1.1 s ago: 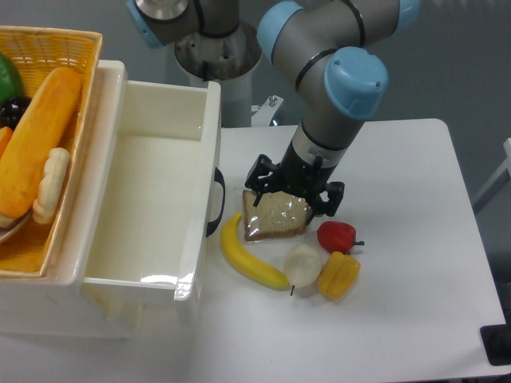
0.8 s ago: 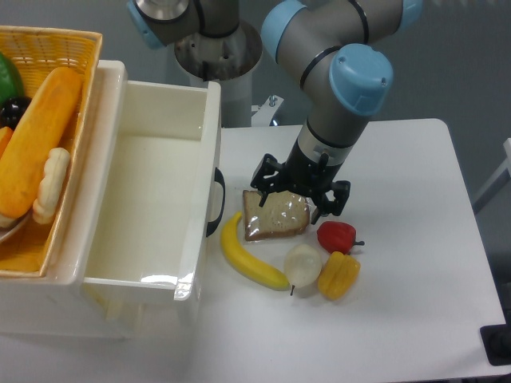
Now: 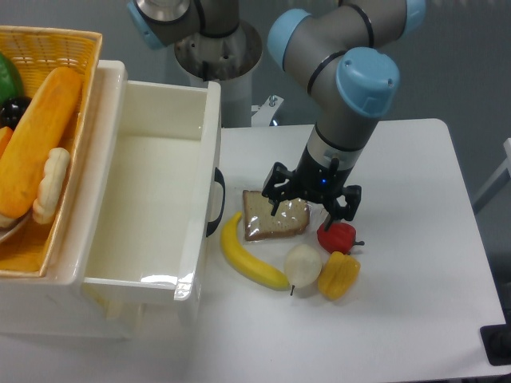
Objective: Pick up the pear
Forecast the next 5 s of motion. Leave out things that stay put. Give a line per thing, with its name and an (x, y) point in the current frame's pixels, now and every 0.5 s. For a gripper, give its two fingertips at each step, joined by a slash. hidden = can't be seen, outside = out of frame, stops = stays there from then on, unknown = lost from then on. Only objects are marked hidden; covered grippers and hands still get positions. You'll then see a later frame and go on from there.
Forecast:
gripper: (329, 223)/(281, 210) (338, 247)/(293, 230) (335, 250)/(295, 230) (327, 256)/(288, 236) (329, 261)/(291, 241) (332, 262)/(294, 243) (331, 263)/(293, 244) (331, 265)/(293, 246) (330, 267)/(293, 247) (331, 268)/(295, 250) (323, 266)/(302, 255)

